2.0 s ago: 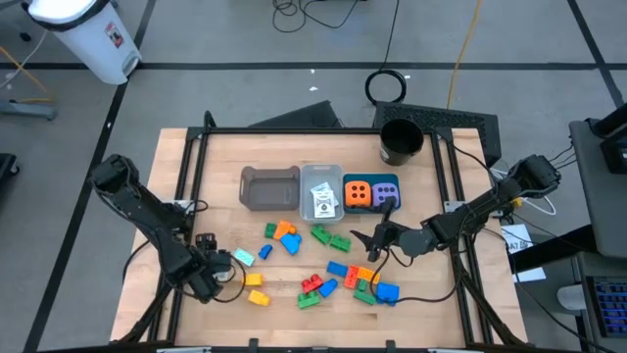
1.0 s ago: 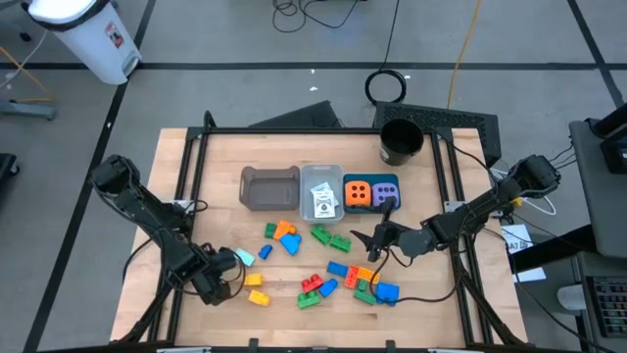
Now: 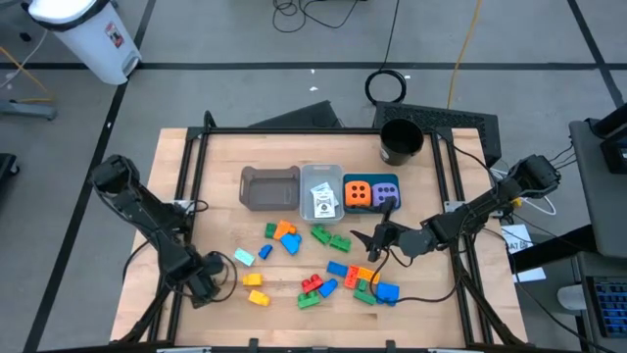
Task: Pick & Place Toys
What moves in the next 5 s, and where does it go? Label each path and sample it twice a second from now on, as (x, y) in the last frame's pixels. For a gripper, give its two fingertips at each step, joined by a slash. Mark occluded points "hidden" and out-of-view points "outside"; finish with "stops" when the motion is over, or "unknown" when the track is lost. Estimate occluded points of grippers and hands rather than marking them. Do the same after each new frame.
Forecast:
white playing card box: (215, 279) (211, 280) (209, 280) (209, 279) hidden (312, 244) (323, 242) (330, 241) (330, 241) (331, 242) (332, 230)
robot's left gripper: (193, 271)/(200, 293) (187, 269)/(194, 292) (195, 271)/(199, 284) (206, 275)/(207, 279) (241, 271)/(243, 275) (300, 244)/(301, 248) (334, 239)/(334, 243) (338, 241)/(338, 245) (338, 241)/(338, 246) (338, 241)/(338, 249) (329, 234)/(330, 256)
robot's right gripper: (350, 229)/(357, 207) (350, 229)/(357, 207) (350, 229)/(357, 207) (350, 229)/(357, 207) (350, 229)/(357, 207) (348, 237)/(353, 214) (343, 245)/(345, 220) (334, 252)/(333, 228) (332, 249)/(331, 234) (332, 244)/(331, 239) (335, 237)/(334, 232)

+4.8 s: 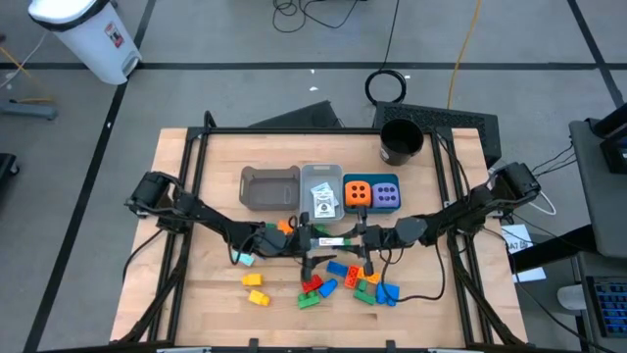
white playing card box: (331, 242) (333, 211) (331, 209) (329, 206) stops
robot's left gripper: (336, 239)/(337, 257) (317, 225)/(319, 247) (313, 217)/(317, 238) stops
robot's right gripper: (332, 244)/(332, 239) (334, 213)/(334, 209) (332, 199)/(332, 196) (331, 202)/(331, 198) (329, 207)/(329, 203) (327, 207)/(327, 202) (327, 198)/(328, 191) (326, 207)/(327, 197) (326, 206)/(327, 197) (322, 199)/(323, 188) (320, 197)/(322, 187)

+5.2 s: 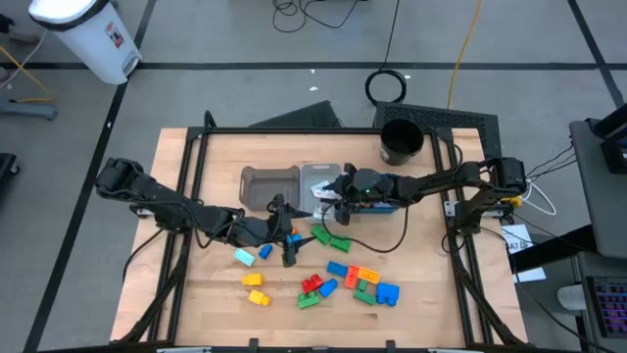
robot's right gripper: (320, 197)/(322, 187) (327, 210)/(328, 200) (329, 213)/(330, 203) (328, 215)/(327, 209) (338, 234)/(338, 233) (334, 206)/(334, 206) (333, 194)/(333, 194) (348, 244)/(348, 242) (381, 293)/(377, 272) (386, 303)/(384, 283) (393, 300)/(391, 287)

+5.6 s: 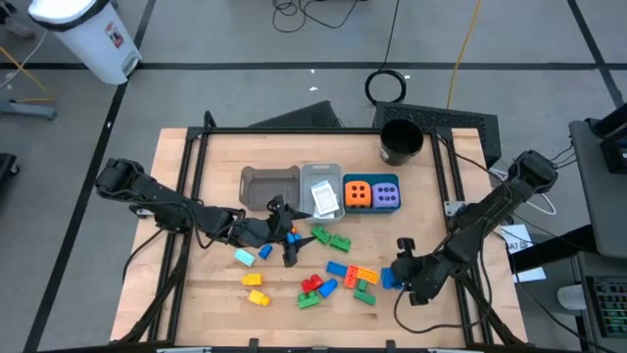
large blue block: (392, 278) (361, 239) (347, 231) (343, 231) (343, 230) (335, 223) (315, 211) (294, 198) (281, 190) (281, 188) (287, 197)
robot's left gripper: (312, 216)/(318, 236) (335, 221)/(340, 239) (341, 222)/(346, 239) (340, 222)/(346, 239) (342, 224)/(345, 232) (342, 222)/(345, 229) (321, 208)/(325, 215) (283, 189)/(289, 193) (279, 187)/(285, 191) stops
robot's right gripper: (392, 282)/(390, 271) (359, 241)/(359, 230) (345, 237)/(346, 226) (342, 238)/(342, 227) (341, 238)/(342, 227) (345, 236)/(348, 222) (365, 247)/(367, 230) stops

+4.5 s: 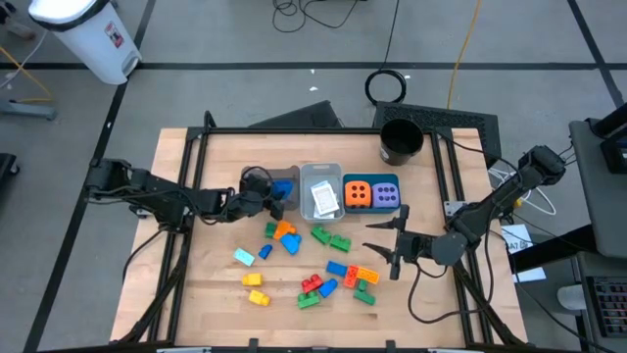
long yellow-orange block: (368, 276) (368, 276) (368, 276) (368, 274) (368, 273) (368, 272) (371, 270) (363, 244) (351, 227) stops
robot's left gripper: (279, 187)/(285, 192) (277, 186)/(287, 193) (288, 191)/(296, 199) (290, 194)/(296, 203) (289, 192)/(296, 201) (288, 191)/(295, 199) (288, 191)/(295, 199) (291, 191)/(298, 199) (322, 209)/(325, 221) (346, 217)/(350, 230) (348, 219)/(351, 228)
robot's right gripper: (364, 242)/(367, 226) (364, 242)/(367, 226) (364, 243)/(366, 228) (370, 285)/(366, 264) (373, 288)/(371, 268) (369, 279)/(369, 264) (373, 276)/(372, 267) (366, 250)/(366, 241) (349, 228)/(350, 220) stops

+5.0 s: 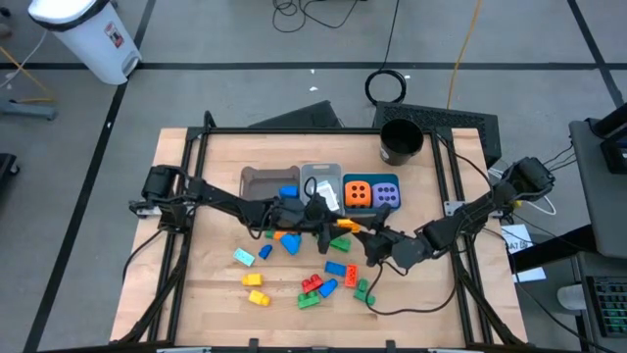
long yellow-orange block: (349, 225) (336, 217) (306, 200) (275, 191) (264, 192) (261, 192) stops
long green block: (364, 297) (364, 297) (364, 297) (364, 297) (364, 297) (364, 297) (364, 297) (361, 295) (355, 291) (351, 289) (350, 287)
small green block: (362, 285) (362, 285) (362, 285) (362, 285) (362, 285) (362, 285) (362, 285) (362, 279) (363, 270) (363, 264) hidden
robot's left gripper: (348, 219)/(351, 228) (348, 219)/(349, 223) (311, 198)/(314, 202) (272, 189)/(276, 191) (267, 189)/(274, 193) (266, 189)/(274, 193) (266, 189)/(275, 193) (269, 190)/(277, 195) stops
robot's right gripper: (349, 228)/(351, 219) (348, 230)/(352, 217) (366, 226)/(371, 208) (367, 225)/(372, 207) (366, 225)/(372, 207) (366, 226)/(371, 208) (362, 286)/(355, 268) (372, 310)/(368, 292) (367, 304)/(366, 287) (365, 293)/(363, 276) (353, 295)/(348, 279)

